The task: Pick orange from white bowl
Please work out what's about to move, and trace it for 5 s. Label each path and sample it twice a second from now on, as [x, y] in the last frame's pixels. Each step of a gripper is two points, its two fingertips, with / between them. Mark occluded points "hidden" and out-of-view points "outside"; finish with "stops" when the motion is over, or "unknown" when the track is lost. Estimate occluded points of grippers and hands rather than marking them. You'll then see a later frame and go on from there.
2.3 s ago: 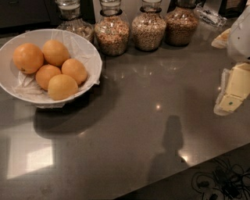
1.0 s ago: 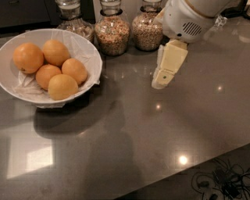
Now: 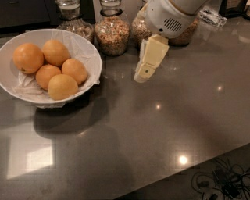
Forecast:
robot gripper: [139, 80]/[137, 17] [117, 76]/[116, 18] [96, 75]/[97, 22] [90, 72]/[90, 22] [78, 69]/[75, 18] [55, 63]/[46, 8] [40, 60]/[25, 4] [37, 63]/[23, 8] [33, 68]/[22, 15] [29, 68]/[19, 20] [27, 69]/[18, 22]

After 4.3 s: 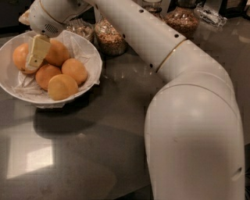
robot gripper: [30, 68]/[20, 20] [27, 69]/[19, 22] [25, 70]/[17, 24] [27, 72]/[20, 29] [28, 73]/[22, 33] [28, 74]/[23, 37] [28, 74]/[25, 42] [27, 71]/[25, 45] [27, 71]/[25, 45] [26, 71]/[24, 44] [30, 69]/[23, 39]

